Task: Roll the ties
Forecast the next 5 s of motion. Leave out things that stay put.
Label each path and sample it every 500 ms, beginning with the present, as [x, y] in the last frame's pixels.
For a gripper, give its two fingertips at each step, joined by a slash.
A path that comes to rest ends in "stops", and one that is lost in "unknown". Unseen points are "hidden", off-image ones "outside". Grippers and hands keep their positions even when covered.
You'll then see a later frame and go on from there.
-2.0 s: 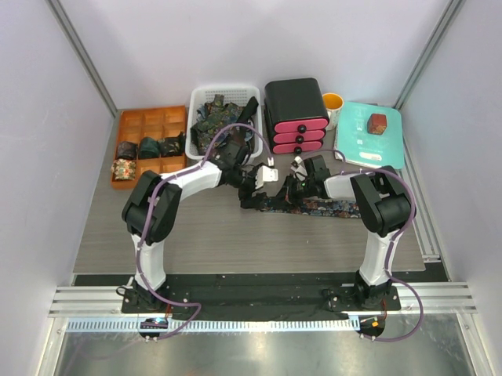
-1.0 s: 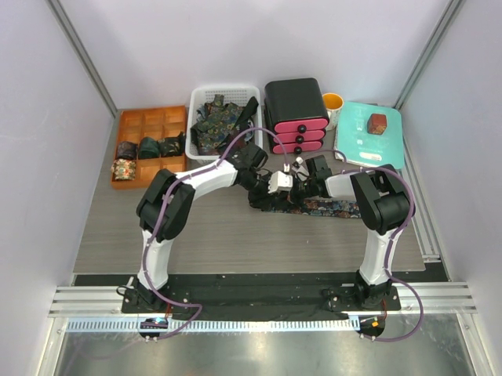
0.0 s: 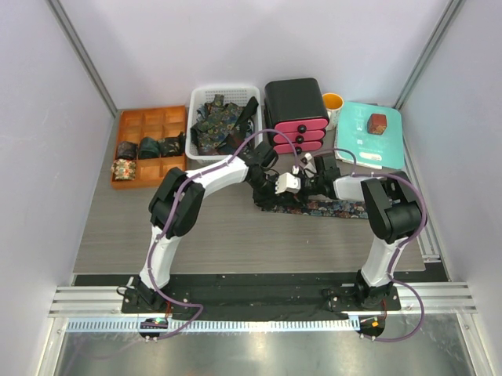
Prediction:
robot's left gripper: [271, 204]/[271, 210] [271, 203]/[270, 212] [270, 200]/[269, 216] [268, 193]/[269, 211] [279, 193]/[279, 215] [279, 203]/[277, 213] [271, 205]/[267, 213] [266, 200]/[262, 218] [267, 187]/[269, 209] [270, 197]/[269, 206] [268, 198]/[267, 206]
robot's right gripper: [272, 198]/[277, 204] [275, 202]/[275, 202] [284, 204]/[284, 205] [289, 208]/[289, 208] [289, 208]/[289, 208] [287, 206]/[287, 206] [280, 204]/[281, 204] [278, 205]/[278, 205] [278, 204]/[278, 204] [277, 202]/[278, 202] [290, 195]/[293, 197]

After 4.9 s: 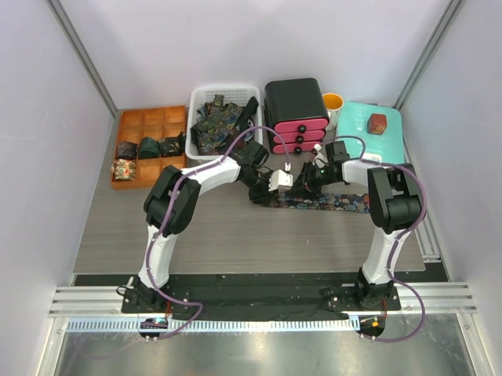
robot's left gripper: [269, 198]/[268, 205] [263, 199]/[263, 206] [262, 200]/[262, 207] [262, 200]/[262, 207] [262, 200]/[262, 207] [258, 189]/[260, 210] [254, 173]/[259, 197] [261, 189]/[263, 213] [265, 191]/[266, 211] [276, 196]/[276, 204] [278, 199]/[277, 206]
robot's right gripper: [287, 194]/[290, 196] [288, 201]/[290, 202] [283, 197]/[289, 200] [270, 200]/[277, 206] [270, 199]/[271, 199] [279, 204]/[279, 204] [279, 203]/[280, 204] [278, 204]/[278, 204] [276, 204]/[276, 204] [275, 203]/[275, 204] [281, 202]/[284, 205]

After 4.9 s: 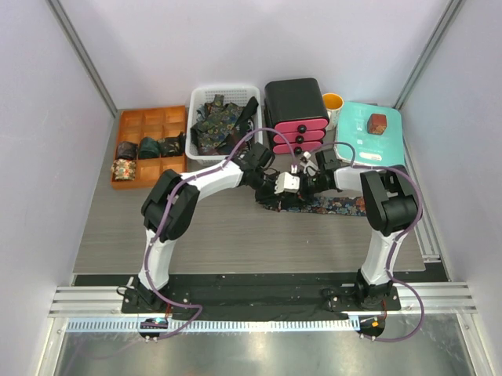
robot's left gripper: [277, 198]/[276, 206] [279, 199]/[278, 207] [278, 199]/[277, 207] [269, 195]/[268, 217] [272, 184]/[275, 206] [279, 197]/[279, 209] [271, 200]/[271, 209] [275, 203]/[275, 211] [275, 203]/[275, 211] [275, 203]/[274, 211] [270, 196]/[269, 213]
robot's right gripper: [280, 202]/[284, 205] [281, 199]/[286, 204] [278, 200]/[279, 201] [287, 202]/[287, 203] [289, 204]/[289, 205] [288, 204]/[288, 205] [277, 205]/[278, 206] [284, 203]/[289, 208] [282, 196]/[289, 202] [285, 201]/[285, 201] [292, 202]/[292, 202]

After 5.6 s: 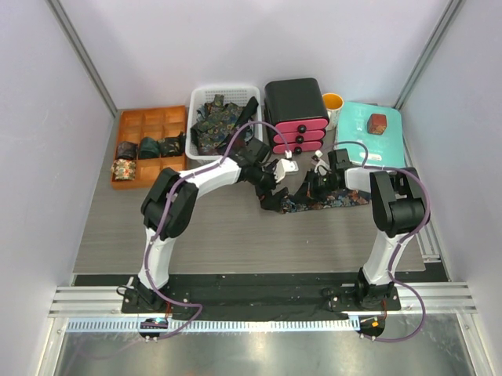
navy floral tie: [325, 200] [319, 204] [316, 208] [316, 210] [316, 210] [316, 211] [318, 211] [316, 211] [313, 206] stops
robot's left gripper: [276, 191]/[281, 210] [276, 202]/[278, 210] [274, 202]/[275, 210] [274, 202]/[274, 210] [272, 199]/[273, 213] [263, 192]/[266, 211] [274, 199]/[272, 220] [279, 196]/[277, 215] [275, 202]/[274, 210] [273, 202]/[273, 210] [271, 200]/[272, 215]
robot's right gripper: [292, 203]/[292, 203] [278, 204]/[279, 205] [279, 199]/[286, 205] [274, 202]/[279, 207] [279, 204]/[280, 204] [286, 210]/[286, 210] [286, 210]/[286, 210] [285, 209]/[285, 210] [283, 204]/[291, 209] [283, 198]/[291, 204] [285, 200]/[285, 201]

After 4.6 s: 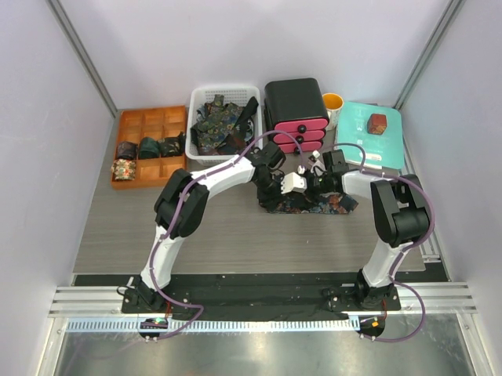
robot's left gripper: [273, 202]/[273, 210] [271, 200]/[272, 217] [268, 189]/[273, 210] [278, 192]/[286, 208] [274, 199]/[277, 209] [271, 202]/[272, 211] [271, 202]/[271, 211] [266, 197]/[268, 215] [273, 192]/[275, 213] [283, 199]/[283, 212] [280, 204]/[280, 210]
robot's right gripper: [282, 199]/[290, 205] [286, 200]/[286, 201] [292, 202]/[292, 202] [292, 202]/[292, 202] [283, 201]/[286, 203] [289, 200]/[296, 205] [282, 201]/[286, 205] [291, 206]/[291, 206] stops

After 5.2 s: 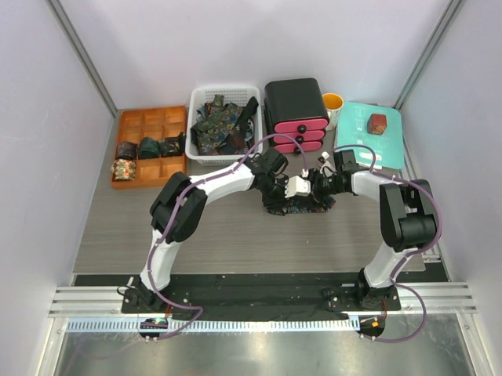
navy floral tie: [302, 204] [302, 204] [299, 201] [299, 200] [299, 200] [297, 202] [293, 202] stops
robot's left gripper: [280, 203]/[280, 210] [279, 202]/[279, 211] [269, 195]/[270, 215] [279, 187]/[279, 210] [291, 194]/[290, 208] [286, 199]/[285, 207] [281, 200]/[280, 208] [275, 196]/[276, 203] stops
robot's right gripper: [291, 200]/[297, 206] [284, 204]/[285, 204] [294, 207]/[294, 207] [294, 206]/[294, 206] [293, 206]/[294, 206] [294, 200]/[297, 203] [295, 198]/[298, 200] [294, 203]/[298, 205] [292, 204]/[297, 206] [283, 195]/[291, 202] [283, 197]/[284, 197]

